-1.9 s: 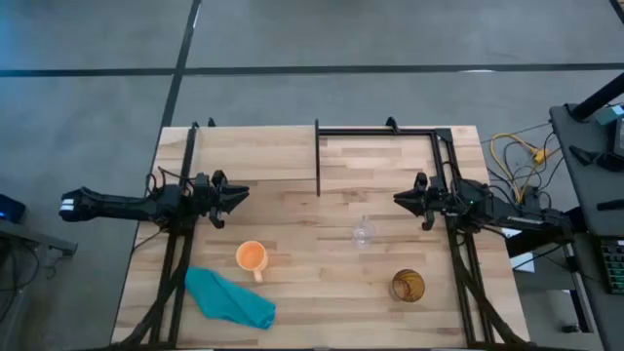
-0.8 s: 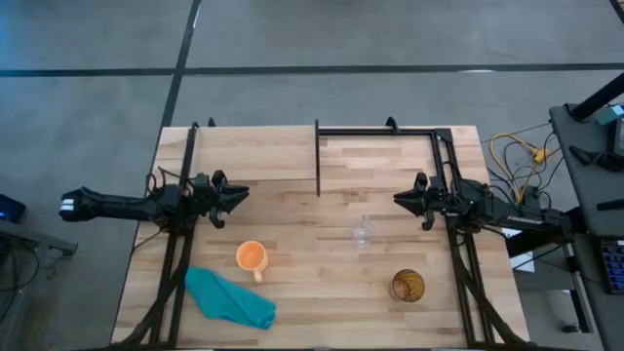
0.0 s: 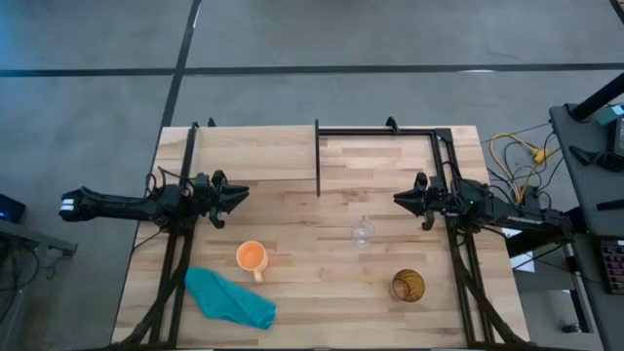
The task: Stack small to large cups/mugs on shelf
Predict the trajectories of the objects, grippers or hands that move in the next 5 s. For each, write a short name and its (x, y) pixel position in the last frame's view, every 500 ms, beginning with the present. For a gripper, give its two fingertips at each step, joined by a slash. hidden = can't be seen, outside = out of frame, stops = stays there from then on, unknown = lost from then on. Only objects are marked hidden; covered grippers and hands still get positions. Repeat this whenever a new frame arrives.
robot's left gripper: (252, 192)/(252, 196) (252, 192)/(252, 196) (252, 192)/(252, 196) (231, 174)/(229, 177) (247, 186)/(246, 190) (242, 171)/(242, 177) (248, 176)/(248, 182) (259, 177)/(259, 183) (260, 171)/(260, 178) stops
robot's right gripper: (393, 200)/(393, 197) (394, 199)/(393, 196) (394, 193)/(394, 190) (401, 175)/(401, 173) (406, 171)/(405, 169) (395, 168)/(395, 166) (378, 174)/(378, 172) (377, 205)/(377, 203) (361, 224)/(361, 221) (370, 246)/(370, 240) (402, 263)/(403, 254)

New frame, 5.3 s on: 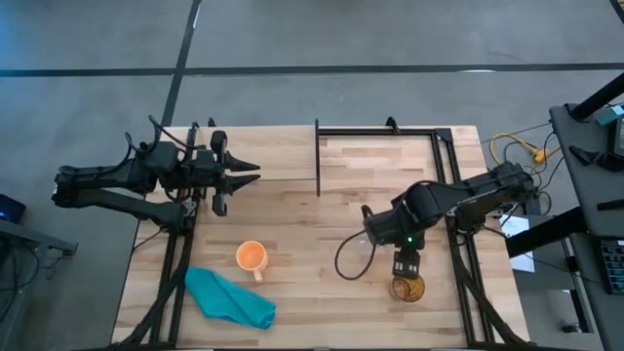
amber glass tumbler: (407, 286) (407, 286) (407, 286) (407, 286) (407, 286) (407, 286) (407, 286) (403, 287) (397, 289) (386, 284) (367, 272)
robot's right gripper: (406, 267)/(407, 259) (405, 274)/(405, 265) (409, 273)/(410, 265) (404, 275)/(405, 267) (402, 276)/(403, 268) (400, 280)/(401, 272) (401, 279)/(402, 273) (403, 276)/(403, 273) (398, 278)/(399, 276) (396, 275)/(396, 275) (378, 262)/(378, 262)

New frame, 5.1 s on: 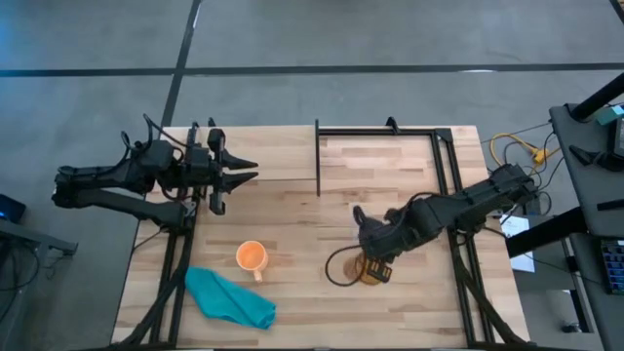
amber glass tumbler: (364, 269) (339, 226) (314, 183) (307, 167) (303, 158) (300, 148) (301, 152) (300, 152) (308, 175) (315, 197) (321, 216)
robot's left gripper: (257, 164)/(257, 171) (257, 164)/(257, 170) (259, 166)/(260, 172) (256, 155)/(257, 161) (238, 129)/(241, 134) (225, 115)/(230, 119) (235, 119)/(240, 123) (244, 124)/(248, 129) (257, 131)/(261, 136) (275, 171)/(276, 177) (272, 198)/(270, 205)
robot's right gripper: (375, 254)/(375, 254) (358, 219)/(358, 219) (329, 168)/(329, 168) (330, 144)/(330, 144) (327, 131)/(327, 131) (315, 138)/(315, 138) (317, 138)/(317, 138) (313, 140)/(313, 140) (334, 172)/(334, 172) (330, 192)/(330, 192) (325, 203)/(325, 203)

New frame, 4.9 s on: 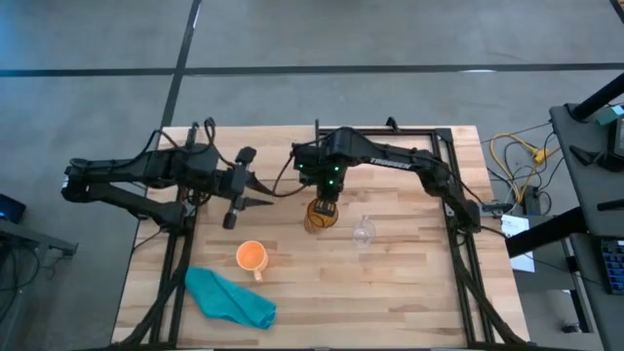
amber glass tumbler: (321, 215) (321, 216) (318, 218) (316, 219) (315, 219) (314, 219) (310, 211) (303, 190) (298, 171) (299, 164) (300, 158)
robot's left gripper: (275, 196)/(274, 202) (256, 198)/(253, 205) (283, 214)/(280, 220) (293, 222)/(291, 227) (295, 225)/(293, 230) (293, 226)/(291, 231) (295, 215)/(294, 221) (288, 193)/(288, 198) (287, 184)/(287, 189) (279, 163)/(279, 169) (280, 157)/(281, 162)
robot's right gripper: (326, 202)/(326, 202) (326, 202)/(326, 202) (323, 205)/(323, 205) (321, 206)/(321, 206) (319, 206)/(319, 206) (318, 207)/(318, 207) (317, 203)/(317, 203) (312, 176)/(312, 176) (305, 158)/(305, 158) (313, 149)/(313, 149) (310, 143)/(310, 143)

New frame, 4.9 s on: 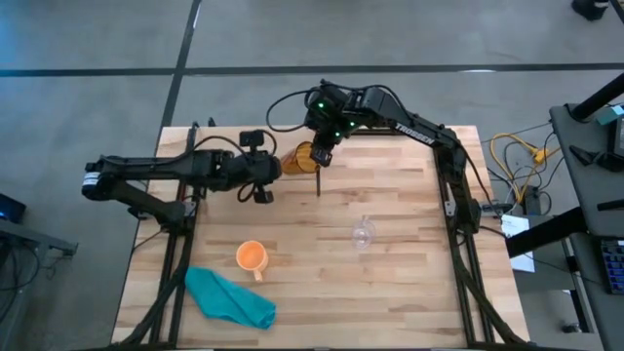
amber glass tumbler: (300, 159) (300, 152) (299, 148) stops
robot's left gripper: (278, 159)/(279, 164) (276, 149)/(278, 154) (282, 151)/(283, 156) (285, 151)/(286, 156) (286, 150)/(287, 155) (287, 149)/(288, 154) (285, 153)/(286, 158) stops
robot's right gripper: (312, 146)/(312, 146) (311, 142)/(311, 142) (310, 136)/(310, 136) (309, 135)/(309, 135) (305, 132)/(305, 132) (302, 130)/(302, 130) (301, 133)/(301, 133) stops

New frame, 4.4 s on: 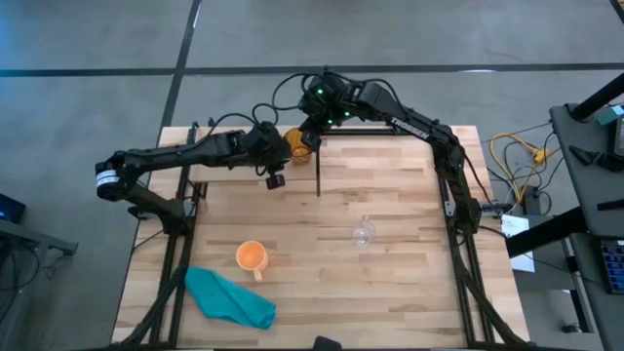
robot's left gripper: (288, 154)/(289, 159) (288, 155)/(289, 159) (288, 155)/(289, 160) (285, 155)/(286, 159) (278, 146)/(279, 151) (273, 132)/(275, 138) (274, 133)/(275, 138) (267, 137)/(269, 142) (260, 168)/(260, 173) (250, 208)/(250, 212) (249, 231)/(250, 236)
robot's right gripper: (299, 131)/(299, 131) (299, 133)/(299, 133) (299, 134)/(299, 134) (299, 134)/(299, 133) (297, 132)/(297, 132) (296, 131)/(297, 131) (296, 133)/(298, 129) (303, 136)/(305, 132) (340, 173)/(341, 169) (342, 201)/(343, 197) (343, 213)/(344, 208)

